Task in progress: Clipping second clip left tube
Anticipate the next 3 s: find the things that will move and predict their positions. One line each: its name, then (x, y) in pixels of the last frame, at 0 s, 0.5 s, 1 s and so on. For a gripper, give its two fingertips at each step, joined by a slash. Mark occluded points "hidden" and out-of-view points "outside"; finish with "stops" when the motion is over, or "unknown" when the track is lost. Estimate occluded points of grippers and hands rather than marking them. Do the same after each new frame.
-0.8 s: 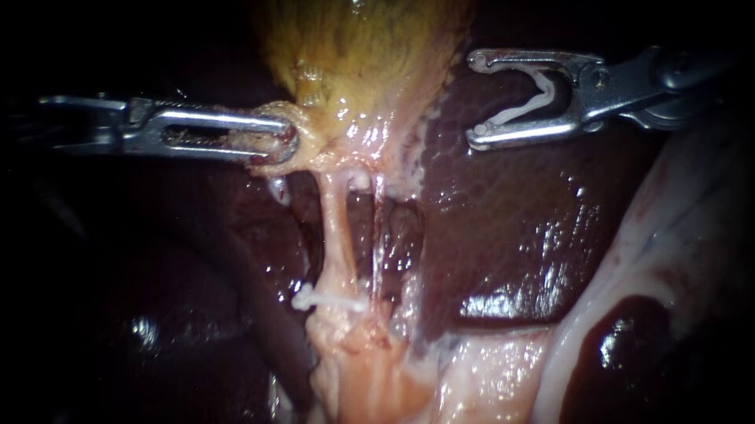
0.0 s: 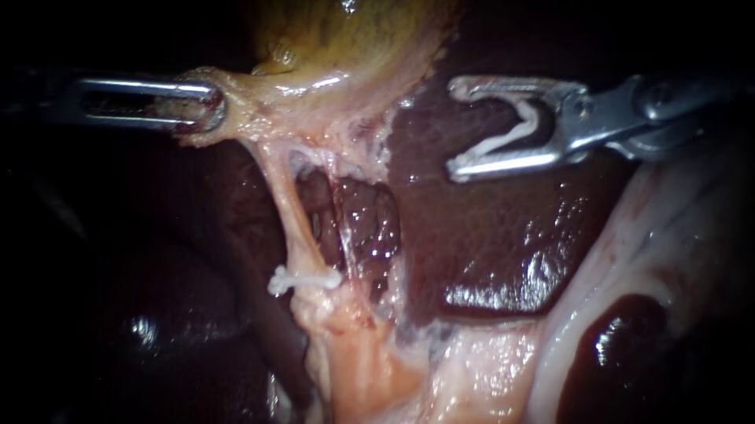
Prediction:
white surgical clip: (505, 126) (423, 215) (359, 271) (322, 277) (311, 294) (295, 294) (294, 292)
right gripper: (451, 86)/(449, 172) (373, 182)/(371, 262) (311, 242)/(309, 318) (272, 248)/(271, 324) (258, 271)/(262, 346) (243, 290)/(245, 309) (242, 289)/(245, 307)

